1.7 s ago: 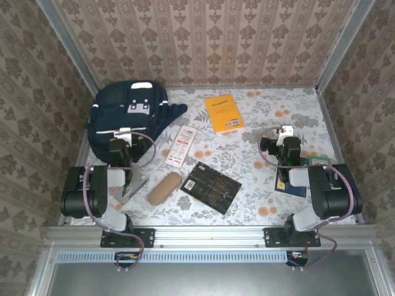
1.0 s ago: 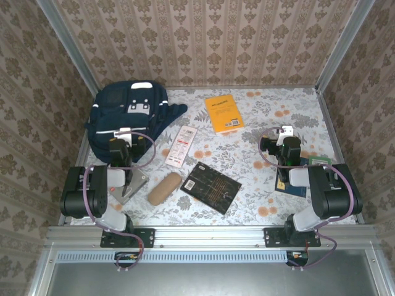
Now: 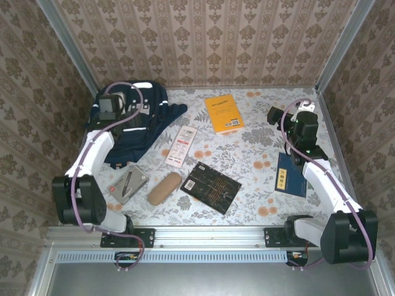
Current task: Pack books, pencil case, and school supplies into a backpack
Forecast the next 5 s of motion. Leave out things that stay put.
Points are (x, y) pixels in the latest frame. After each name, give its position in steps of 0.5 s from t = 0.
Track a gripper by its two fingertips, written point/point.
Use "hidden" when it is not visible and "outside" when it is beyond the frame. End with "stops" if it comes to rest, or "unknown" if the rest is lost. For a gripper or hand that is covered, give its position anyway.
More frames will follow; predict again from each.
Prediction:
navy blue backpack: (128, 121) (130, 120) (132, 120) (135, 119) (150, 123) (153, 125) (158, 122) (164, 116) (163, 117) (159, 120) (158, 120)
left gripper: (100, 115)/(131, 113) (123, 115)/(145, 115) (146, 115)/(158, 116) (170, 115)/(172, 117) (180, 119)/(182, 121) (181, 125)/(184, 127) (182, 125)/(184, 127) (176, 123)/(179, 130) (169, 126)/(176, 140) (168, 133)/(175, 143) (171, 131)/(177, 137)
right gripper: (272, 108)/(297, 116) (258, 114)/(283, 119) (245, 121)/(268, 123) (231, 127)/(253, 126) (209, 119)/(224, 112) (194, 108)/(202, 100) (197, 109)/(201, 103) (200, 114)/(204, 109) (196, 121)/(199, 116) (187, 122)/(191, 117) (187, 123)/(191, 118)

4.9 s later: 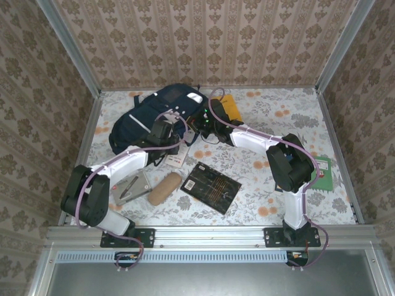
left gripper: (173, 131)/(178, 137) (165, 131)/(172, 137) (157, 131)/(166, 137) (155, 130)/(166, 137) (155, 128)/(169, 135) (155, 125)/(173, 133) (152, 128)/(167, 135) (148, 131)/(160, 138) (150, 132)/(162, 139) (152, 134)/(167, 140) (146, 139)/(162, 142)
right gripper: (187, 123)/(191, 118) (186, 124)/(190, 119) (186, 125)/(189, 120) (186, 125)/(189, 120) (187, 124)/(190, 120) (187, 124)/(190, 119) (185, 126)/(188, 121) (180, 131)/(184, 126) (176, 134)/(179, 129) (173, 129)/(176, 124) (171, 125)/(174, 120)

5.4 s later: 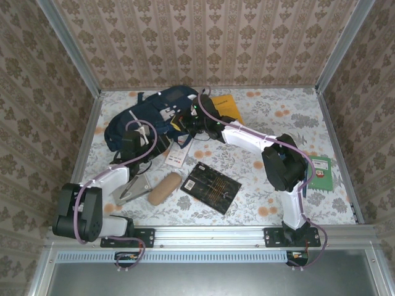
left gripper: (154, 128)/(168, 136) (155, 124)/(168, 128) (158, 121)/(169, 124) (157, 123)/(166, 125) (157, 124)/(166, 128) (157, 125)/(167, 130) (157, 126)/(168, 132) (145, 129)/(156, 135) (157, 132)/(170, 139) (161, 137)/(173, 142) (159, 142)/(169, 145)
right gripper: (171, 123)/(174, 118) (172, 122)/(175, 118) (173, 120)/(176, 116) (172, 121)/(175, 116) (172, 121)/(175, 117) (173, 123)/(176, 119) (173, 125)/(177, 121) (181, 127)/(184, 123) (180, 124)/(183, 119) (177, 121)/(180, 116) (176, 119)/(179, 115)

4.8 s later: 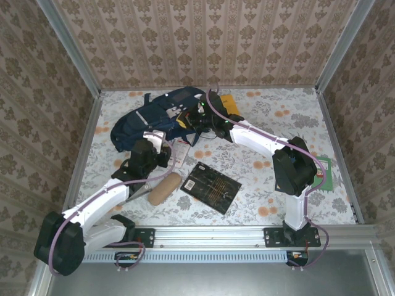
left gripper: (157, 143)/(169, 147) (160, 139)/(169, 142) (164, 137)/(170, 140) (164, 136)/(169, 138) (163, 135)/(167, 136) (160, 133)/(167, 135) (151, 133)/(164, 136) (148, 134)/(164, 137) (144, 134)/(165, 138) (148, 123)/(166, 126) (151, 116)/(167, 119)

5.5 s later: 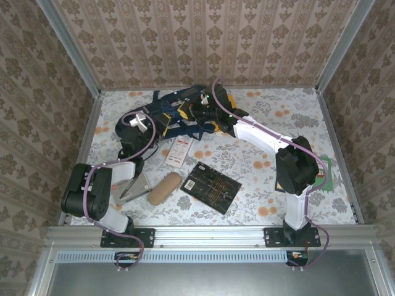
navy blue backpack: (164, 115) (164, 115) (162, 116) (161, 116) (161, 117) (161, 117) (161, 117) (159, 119) (156, 122) stops
left gripper: (153, 113)/(168, 114) (156, 111)/(169, 113) (157, 112)/(169, 114) (159, 113)/(170, 118) (155, 114)/(166, 119) (151, 119)/(164, 123) (151, 125)/(164, 129) (158, 131)/(166, 134) (165, 131)/(169, 134) (162, 129)/(166, 130) (161, 127)/(164, 129)
right gripper: (178, 110)/(181, 107) (177, 110)/(180, 106) (177, 111)/(180, 107) (175, 112)/(178, 109) (174, 113)/(177, 110) (174, 113)/(177, 110) (174, 113)/(177, 110) (173, 113)/(176, 109) (171, 111)/(174, 108) stops

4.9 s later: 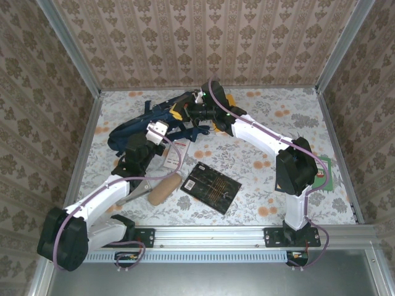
navy blue backpack: (155, 122) (154, 122) (153, 122) (152, 123) (152, 123) (155, 122) (165, 120) (163, 120) stops
left gripper: (161, 128)/(165, 129) (159, 126)/(163, 128) (158, 126)/(162, 128) (155, 126)/(159, 128) (150, 127)/(154, 129) (142, 130)/(148, 131) (128, 138)/(139, 140) (145, 139)/(164, 142) (155, 135)/(174, 138) (155, 130)/(171, 133) (153, 126)/(167, 128)
right gripper: (169, 112)/(172, 108) (168, 112)/(171, 108) (167, 112)/(170, 108) (167, 113)/(170, 109) (168, 115)/(171, 111) (172, 116)/(175, 112) (186, 113)/(189, 109) (183, 114)/(186, 110) stops

